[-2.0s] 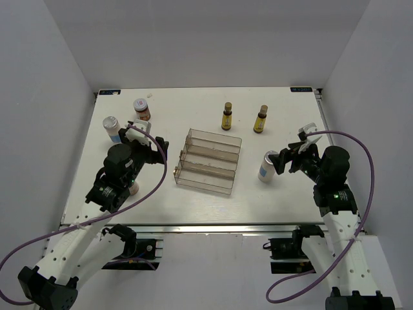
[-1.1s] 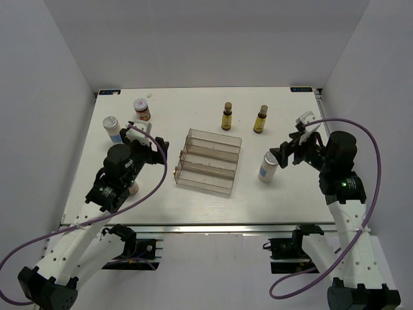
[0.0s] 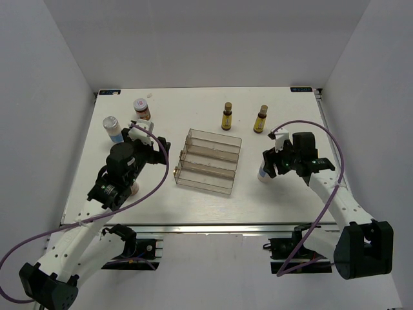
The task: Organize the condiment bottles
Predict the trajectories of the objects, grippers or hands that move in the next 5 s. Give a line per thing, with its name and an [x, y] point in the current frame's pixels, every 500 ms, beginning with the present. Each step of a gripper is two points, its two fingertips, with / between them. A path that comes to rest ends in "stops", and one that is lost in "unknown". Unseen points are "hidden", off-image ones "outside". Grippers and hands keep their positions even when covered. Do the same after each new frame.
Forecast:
white shaker with blue label and silver lid: [268, 167] [268, 167] [266, 154] [237, 139] [233, 133] [233, 138] stops
robot's left gripper: [147, 136]/[169, 143] [148, 137]/[169, 143] [148, 137]/[169, 143] [148, 137]/[169, 143] [148, 137]/[169, 143] [148, 137]/[170, 143] [145, 138]/[167, 142] [126, 141]/[136, 139] [108, 146]/[128, 139] [109, 132]/[127, 126] [106, 127]/[122, 122]
robot's right gripper: [264, 169]/[277, 161] [263, 165]/[275, 157] [262, 148]/[273, 139] [231, 138]/[241, 130] [228, 130]/[238, 121] [228, 135]/[238, 127] [227, 130]/[242, 119] [249, 136]/[254, 131] [242, 154]/[253, 138] stops

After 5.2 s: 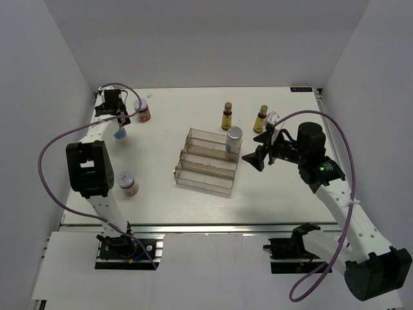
white shaker with blue label and silver lid: [117, 129] [135, 131] [182, 127] [206, 134] [210, 134] stops
robot's left gripper: [108, 126]/[121, 122] [113, 127]/[127, 122] [172, 122]/[186, 123] [199, 125]/[212, 128] [200, 128]/[213, 132] [205, 120]/[222, 125] [162, 129]/[172, 130] [141, 136]/[160, 137] stops
robot's right gripper: [242, 156]/[253, 139] [242, 156]/[252, 139] [243, 153]/[250, 142] [248, 148]/[248, 148] [247, 149]/[249, 147] [244, 154]/[252, 142] [250, 134]/[261, 127] [249, 114]/[265, 110] [254, 110]/[269, 107] [259, 109]/[270, 107] [261, 108]/[267, 107]

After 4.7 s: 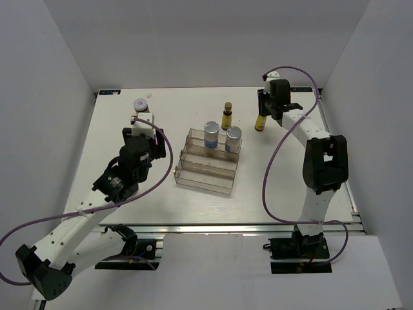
small dark bottle with yellow label: [262, 118] [266, 119] [265, 113] [224, 138] [207, 144] [205, 148] [205, 152] stops
robot's right gripper: [261, 108]/[268, 107] [263, 109]/[269, 107] [266, 100]/[273, 96] [213, 135]/[216, 128] [199, 140]/[203, 134] [197, 136]/[201, 131] [196, 144]/[205, 133] [208, 105]/[212, 100] [226, 101]/[241, 94] [222, 107]/[234, 101] [222, 107]/[231, 102]

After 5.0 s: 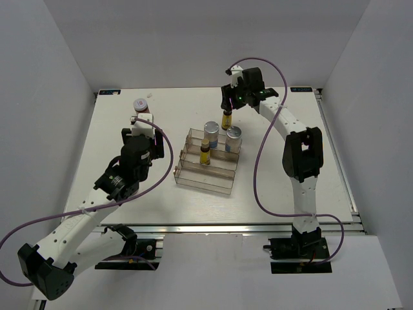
small dark bottle with yellow label: [227, 116] [227, 116] [228, 117] [237, 108] [239, 107] [229, 135] [221, 153] [221, 160] stops
robot's left gripper: [139, 138]/[158, 138] [139, 138]/[158, 138] [138, 138]/[158, 138] [138, 137]/[158, 138] [138, 137]/[157, 138] [138, 137]/[157, 137] [138, 137]/[157, 137] [138, 137]/[157, 137] [148, 139]/[151, 139] [132, 130]/[151, 126] [139, 117]/[156, 114]
robot's right gripper: [222, 107]/[231, 102] [222, 107]/[231, 103] [224, 108]/[229, 105] [233, 98]/[239, 94] [234, 101]/[240, 96] [220, 147]/[223, 142] [215, 145]/[219, 140] [211, 154]/[218, 144] [224, 135]/[227, 131] [233, 167]/[243, 148] [232, 171]/[239, 151]

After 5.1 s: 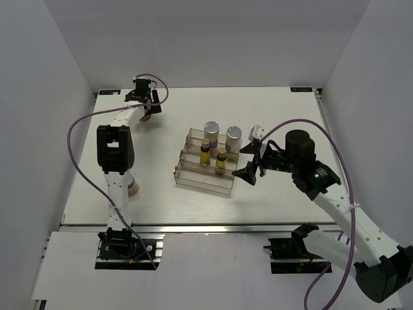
red-brown sauce jar with white lid: [142, 110] [142, 110] [143, 110] [148, 120] [158, 133] [179, 152] [193, 165] [193, 169] [194, 173] stops
robot's left gripper: [137, 114]/[154, 111] [135, 111]/[151, 107] [137, 113]/[149, 110] [137, 128]/[151, 124] [166, 140]/[181, 141] [181, 153]/[195, 156] [188, 163]/[201, 167] [189, 168]/[203, 173] [187, 157]/[201, 161] [137, 174]/[157, 165] [121, 193]/[139, 180]
robot's right gripper: [232, 171]/[239, 151] [232, 172]/[239, 151] [232, 170]/[240, 150] [232, 170]/[240, 151] [238, 160]/[238, 160] stops

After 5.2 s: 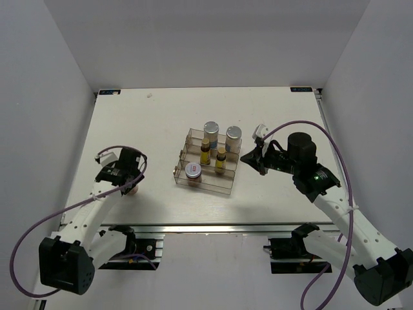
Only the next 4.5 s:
pinkish sauce jar with white lid: [128, 183] [130, 180] [131, 180] hidden hidden [226, 177] hidden hidden hidden hidden
robot's left gripper: [116, 194]/[133, 180] [122, 183]/[137, 173] [124, 181]/[137, 173] [147, 174]/[163, 171] [203, 181]/[217, 191] [218, 169]/[233, 178] [212, 159]/[227, 166] [212, 165]/[227, 171] [209, 173]/[222, 180] [208, 175]/[222, 182]

